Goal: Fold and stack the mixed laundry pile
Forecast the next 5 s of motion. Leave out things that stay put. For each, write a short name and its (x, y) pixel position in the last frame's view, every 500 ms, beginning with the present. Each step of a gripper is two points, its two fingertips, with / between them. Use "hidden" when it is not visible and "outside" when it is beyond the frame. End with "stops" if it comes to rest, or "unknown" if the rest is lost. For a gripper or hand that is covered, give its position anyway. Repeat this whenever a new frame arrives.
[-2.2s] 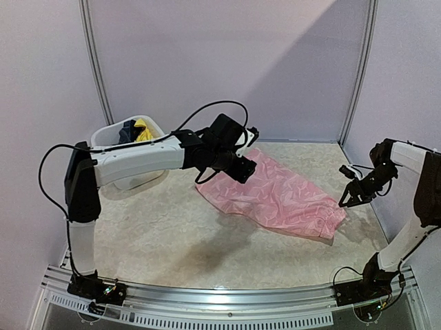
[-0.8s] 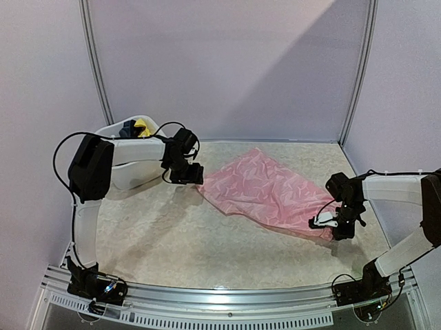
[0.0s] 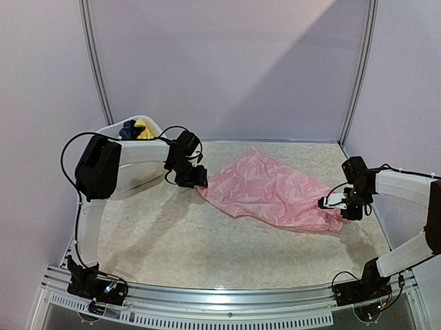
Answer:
pink patterned shorts: (269, 194) (269, 194) (269, 194) (269, 194) (267, 194) (261, 196) (253, 201) (248, 205) stops
robot's left gripper: (194, 186)/(207, 186) (199, 184)/(205, 184) (193, 186)/(203, 186) (199, 187)/(204, 187) (201, 188)/(201, 188) (191, 194)/(191, 194) (175, 211)/(175, 211) (158, 187)/(171, 185) (205, 173)/(218, 174) (283, 184)/(293, 181) (286, 202)/(295, 198)
robot's right gripper: (346, 215)/(346, 210) (345, 216)/(346, 210) (344, 211)/(346, 202) (342, 211)/(344, 201) (336, 225)/(337, 213) (336, 232)/(336, 226) (334, 229)/(333, 221) (341, 194)/(347, 179) (338, 198)/(343, 208) (333, 203)/(339, 215) (324, 202)/(329, 215)

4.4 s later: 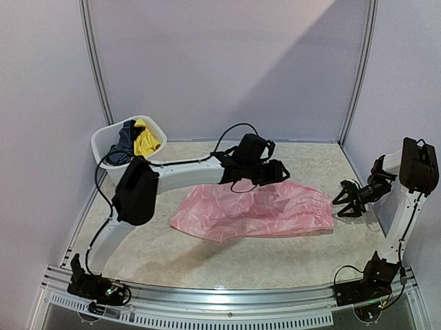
robot's left gripper: (279, 178)/(289, 176) (285, 202)/(295, 198) (284, 201)/(293, 197) (306, 186)/(313, 184) (304, 209)/(310, 206) (303, 208)/(308, 206) stops
robot's right gripper: (334, 203)/(339, 215) (324, 203)/(330, 215) (323, 202)/(329, 215) (323, 203)/(329, 215) (322, 202)/(328, 214) (318, 200)/(323, 210) (318, 196)/(321, 203) (324, 201)/(332, 211) (319, 202)/(326, 214) (314, 204)/(321, 214) (318, 206)/(319, 207)

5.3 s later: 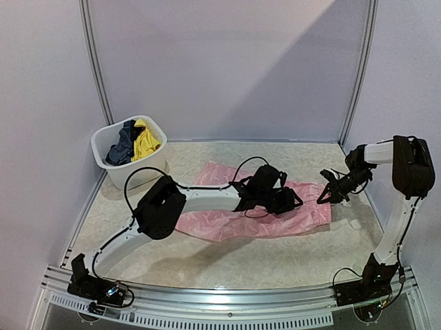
pink patterned shorts: (249, 204) (249, 204) (249, 204) (249, 204) (249, 204) (251, 202) (250, 200) (247, 199) (245, 198) (242, 197) (235, 197)
robot's left gripper: (293, 205)/(301, 202) (292, 165)/(306, 173) (307, 219)/(310, 235) (312, 215)/(313, 231) (301, 231)/(301, 248) (277, 202)/(286, 221) (190, 177)/(205, 184) (196, 186)/(210, 191) (248, 185)/(248, 185) (258, 194)/(258, 194) (252, 199)/(255, 198)
robot's right gripper: (319, 202)/(319, 203) (320, 196)/(321, 197) (319, 201)/(320, 203) (318, 202)/(320, 205) (319, 204)/(320, 204) (320, 186)/(320, 187) (312, 179)/(313, 180) (299, 173)/(299, 174) (293, 166)/(294, 167) (285, 164)/(286, 165) (273, 160)/(274, 161)

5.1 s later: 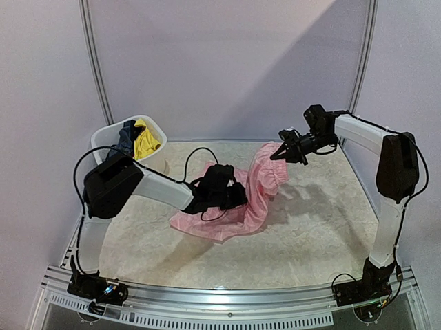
pink patterned shorts: (233, 197) (230, 196) (224, 196) (221, 199) (220, 203) (219, 203) stops
robot's left gripper: (245, 196)/(250, 194) (210, 163)/(219, 159) (178, 195)/(188, 193) (172, 204)/(181, 202) (172, 203)/(182, 201) (179, 181)/(195, 180) (212, 169)/(233, 171) (216, 178)/(236, 184) (217, 183)/(224, 186) (193, 190)/(194, 190) (184, 201)/(192, 193)
robot's right gripper: (272, 159)/(272, 161) (267, 157)/(268, 159) (252, 157)/(253, 158) (234, 169)/(235, 170) (207, 152)/(220, 173) (212, 142)/(224, 162) (255, 138)/(270, 147) (252, 153)/(263, 160) (242, 164)/(251, 170) (236, 176)/(245, 181) (236, 178)/(245, 183)

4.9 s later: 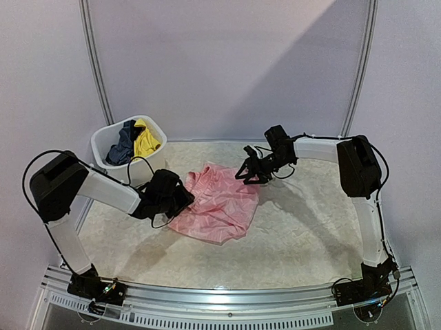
robot's left gripper: (185, 203)/(193, 196) (191, 154)/(207, 150) (197, 173)/(212, 175) (202, 166)/(216, 169) (205, 171)/(205, 171) (195, 158)/(196, 158) (184, 170)/(196, 169) (181, 159)/(196, 159) (198, 204)/(212, 204) (201, 180)/(217, 181) (201, 181)/(212, 180)
robot's right gripper: (236, 178)/(245, 183) (236, 174)/(245, 180) (238, 166)/(247, 171) (239, 168)/(248, 173) (239, 175)/(248, 180) (238, 186)/(247, 190) (238, 186)/(248, 190) (241, 164)/(252, 165) (248, 176)/(260, 181) (243, 184)/(255, 194) (240, 184)/(251, 195)

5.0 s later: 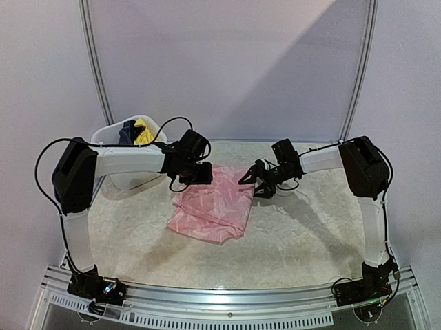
pink patterned shorts: (214, 203) (212, 203) (212, 203) (218, 198) (237, 187) (272, 173) (295, 172) (308, 174) (312, 176) stops
robot's left gripper: (201, 179)/(212, 179) (202, 192)/(212, 191) (202, 197)/(210, 197) (197, 188)/(207, 188) (183, 161)/(195, 161) (182, 164)/(194, 165) (182, 166)/(194, 166) (181, 169)/(193, 170) stops
robot's right gripper: (240, 184)/(251, 195) (236, 185)/(244, 195) (235, 188)/(241, 194) (237, 189)/(238, 189) (262, 169)/(262, 170) (297, 158)/(297, 159) (320, 171)/(321, 172) (336, 179)/(337, 180) (338, 159)/(347, 173) (300, 172)/(318, 168) (288, 185)/(304, 170)

